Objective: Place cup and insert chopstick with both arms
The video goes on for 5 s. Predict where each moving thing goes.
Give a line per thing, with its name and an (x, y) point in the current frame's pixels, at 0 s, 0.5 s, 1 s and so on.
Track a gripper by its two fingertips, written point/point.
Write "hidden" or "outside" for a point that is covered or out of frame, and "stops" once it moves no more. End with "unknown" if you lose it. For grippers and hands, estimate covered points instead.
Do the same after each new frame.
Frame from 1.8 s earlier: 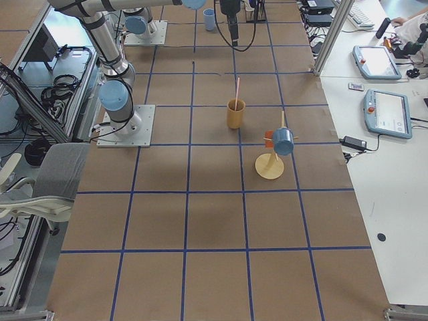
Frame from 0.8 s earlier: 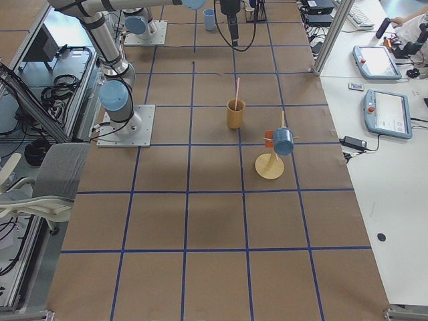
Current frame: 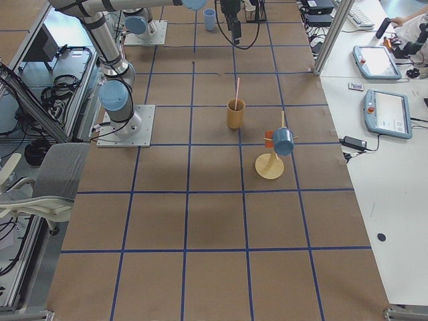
robot's left gripper: outside outside outside outside (210, 5)/(209, 13) (210, 8)/(208, 16) (210, 14)/(209, 20) (210, 17)/(210, 18) (218, 12)/(218, 12) (228, 16)/(228, 17) (239, 32)/(239, 33)
robot's right gripper: (231, 31)/(237, 44) (233, 42)/(243, 54) (239, 64)/(255, 73) (230, 75)/(247, 82) (226, 78)/(244, 84) (225, 79)/(243, 83) (227, 81)/(245, 84) (226, 86)/(244, 87) (230, 89)/(242, 88) (233, 89)/(242, 88) (235, 89)/(241, 88)

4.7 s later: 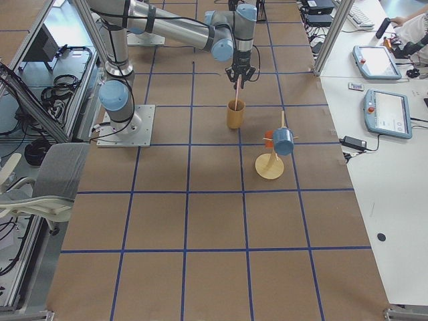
pink chopstick: (237, 100) (237, 100) (237, 100) (240, 98) (240, 86) (239, 70) (238, 54) (240, 48) (242, 42) (242, 47) (240, 53)
robot's left gripper: (233, 22)/(233, 22) (240, 42)/(241, 43) (239, 59)/(239, 59) (239, 59)/(241, 62) (242, 31)/(247, 39) outside/(233, 4) outside outside outside outside outside
robot's right gripper: (234, 89)/(242, 88) (236, 89)/(240, 88) (236, 89)/(240, 88) (238, 88)/(240, 87) (242, 80)/(244, 80) (250, 59)/(252, 58) (239, 38)/(241, 39) (242, 21)/(244, 22) (246, 19)/(248, 20) (246, 26)/(247, 27) (243, 37)/(245, 38)

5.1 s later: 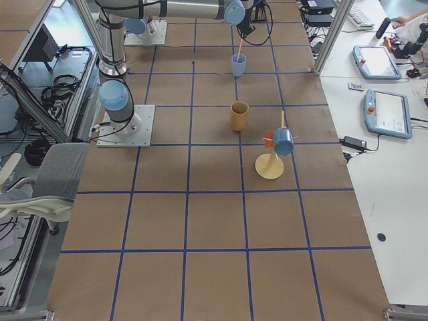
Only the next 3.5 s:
robot's right gripper: (242, 39)/(244, 40) (242, 31)/(248, 36) (246, 27)/(255, 36) (233, 42)/(242, 52) (224, 36)/(230, 47) (230, 30)/(234, 42) stops

